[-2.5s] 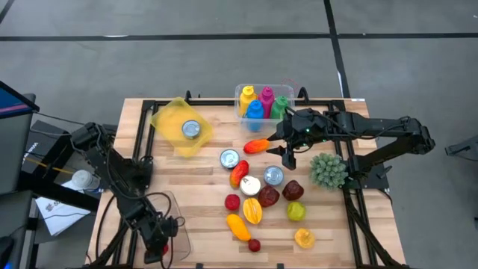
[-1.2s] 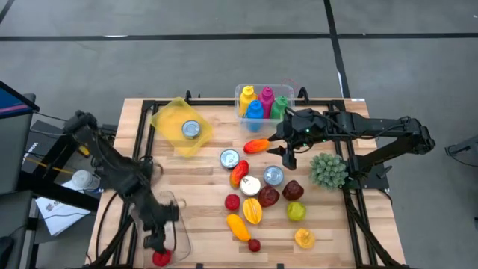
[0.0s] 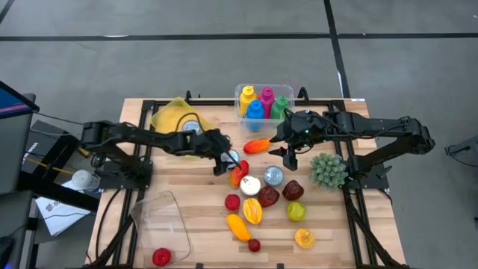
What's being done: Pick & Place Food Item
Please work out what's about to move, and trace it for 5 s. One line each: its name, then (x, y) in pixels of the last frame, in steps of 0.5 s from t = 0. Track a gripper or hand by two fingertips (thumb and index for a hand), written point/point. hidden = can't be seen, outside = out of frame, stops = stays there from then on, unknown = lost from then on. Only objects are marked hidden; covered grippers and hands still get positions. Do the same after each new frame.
robot's left gripper: (232, 148)/(234, 164) (235, 150)/(235, 166) (229, 152)/(229, 168) (228, 152)/(228, 168) (224, 155)/(226, 166) (229, 146)/(229, 147) (200, 119)/(200, 119) (218, 139)/(218, 139) (226, 135)/(227, 139) (226, 120)/(229, 128) (223, 134)/(226, 147)
robot's right gripper: (269, 152)/(270, 142) (269, 152)/(270, 142) (269, 152)/(270, 142) (269, 152)/(270, 142) (269, 152)/(270, 142) (273, 126)/(274, 125) (306, 112)/(306, 112) (296, 116)/(296, 115) (294, 119)/(294, 117) (307, 118)/(308, 116) (312, 120)/(312, 118)

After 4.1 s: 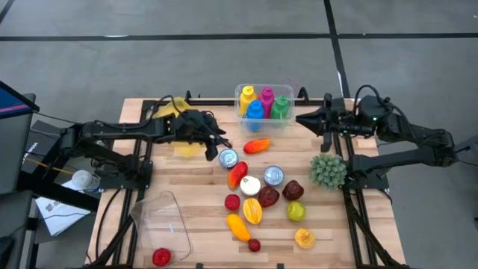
robot's left gripper: (226, 133)/(228, 139) (226, 121)/(228, 129) (224, 136)/(228, 148) (227, 143)/(231, 154) (226, 143)/(231, 154) (226, 144)/(231, 155) (226, 146)/(232, 156) (226, 144)/(233, 154) (229, 135)/(235, 146) (224, 141)/(230, 150) (228, 150)/(233, 158)
robot's right gripper: (296, 119)/(296, 117) (311, 117)/(311, 115) (312, 121)/(312, 118) (312, 121)/(312, 118) (312, 121)/(312, 118) (311, 121)/(311, 119) (311, 119)/(312, 116) (311, 119)/(312, 116) (312, 119)/(312, 117) (311, 120)/(312, 117) (311, 124)/(311, 122)

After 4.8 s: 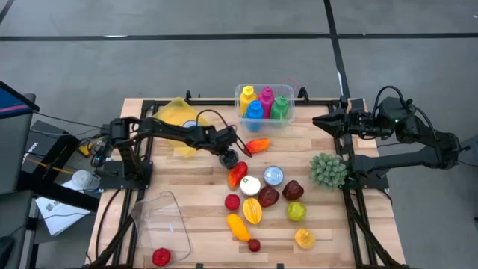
robot's left gripper: (227, 148)/(233, 156) (229, 155)/(231, 158) (231, 154)/(231, 154) (233, 143)/(233, 143) (224, 142)/(225, 144) (221, 138)/(228, 143) (222, 145)/(228, 149) (225, 149)/(225, 149) (228, 149)/(228, 149) stops

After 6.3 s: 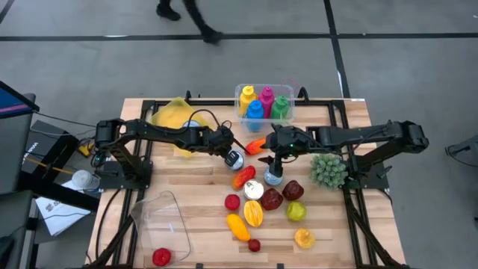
passer-by's hand: outside outside outside (387, 68)/(386, 73) outside outside outside outside outside (415, 57)/(419, 62) (400, 52)/(404, 56)
robot's left gripper: (231, 148)/(231, 148) (231, 149)/(231, 149) (229, 144)/(229, 144) (227, 148)/(231, 154) (222, 154)/(228, 160) (226, 161)/(226, 161) (227, 153)/(227, 153) (228, 152)/(228, 152) (226, 149)/(226, 149) (216, 151)/(216, 151) (218, 161)/(218, 167)
robot's right gripper: (258, 159)/(260, 148) (261, 155)/(262, 144) (264, 158)/(265, 146) (265, 161)/(266, 150) (265, 161)/(266, 150) (265, 161)/(266, 150) (265, 161)/(266, 150) (265, 159)/(266, 148) (248, 161)/(248, 149) (245, 166)/(245, 154) (247, 167)/(247, 154)

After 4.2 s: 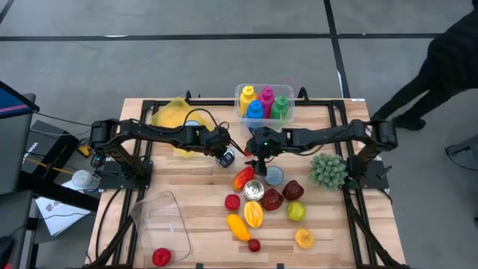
passer-by's hand: outside (415, 57)/(419, 62) (389, 49)/(394, 52) (286, 38)/(290, 42) (211, 12)/(214, 16) outside outside outside outside outside outside
robot's left gripper: (226, 150)/(226, 150) (216, 153)/(216, 153) (222, 160)/(223, 170) (218, 164)/(217, 173) (223, 162)/(223, 168) (226, 163)/(224, 170) (224, 171)/(224, 171) (223, 170)/(223, 170) (225, 168)/(225, 168) stops
robot's right gripper: (245, 163)/(246, 151) (246, 165)/(246, 152) (248, 168)/(249, 155) (249, 168)/(249, 155) (249, 168)/(249, 156) (249, 168)/(250, 156) (249, 168)/(250, 156) (248, 167)/(249, 155) (247, 167)/(248, 155) (233, 170)/(231, 157) (231, 167)/(229, 154)

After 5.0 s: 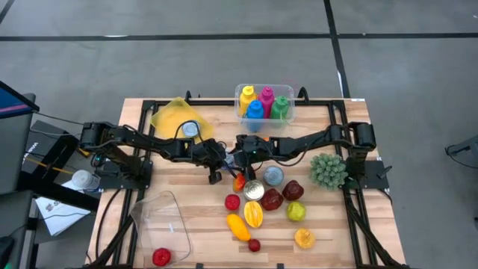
silver tin can: (226, 161) (221, 167) (216, 174) (215, 175) (216, 176) (217, 176) (215, 179) (214, 195) (220, 193) (226, 192) (229, 191)
red-orange mango: (243, 179) (243, 179) (243, 179) (245, 180) (247, 181) (251, 183) (253, 183) (249, 179) stops
white-lidded tin can: (253, 191) (254, 191) (255, 192) (256, 193) (257, 194) (261, 197) stops
dark red apple: (271, 200) (272, 200) (273, 200) (274, 201) (275, 202) (279, 205) stops
robot's left gripper: (227, 165)/(227, 165) (228, 162)/(228, 162) (229, 161)/(229, 161) (201, 165)/(201, 165) (196, 173)/(203, 178) (207, 176)/(208, 178) (211, 174)/(211, 174) (215, 173)/(215, 173) (203, 190)/(203, 190) (210, 192)/(210, 192) (218, 182)/(218, 182)
robot's right gripper: (231, 167)/(229, 154) (231, 168)/(229, 152) (230, 172)/(229, 168) (228, 169)/(228, 168) (229, 170)/(227, 163) (229, 179)/(228, 173) (225, 179)/(224, 175) (222, 177)/(221, 172) (226, 180)/(225, 176) (226, 182)/(225, 178) (232, 179)/(231, 175)

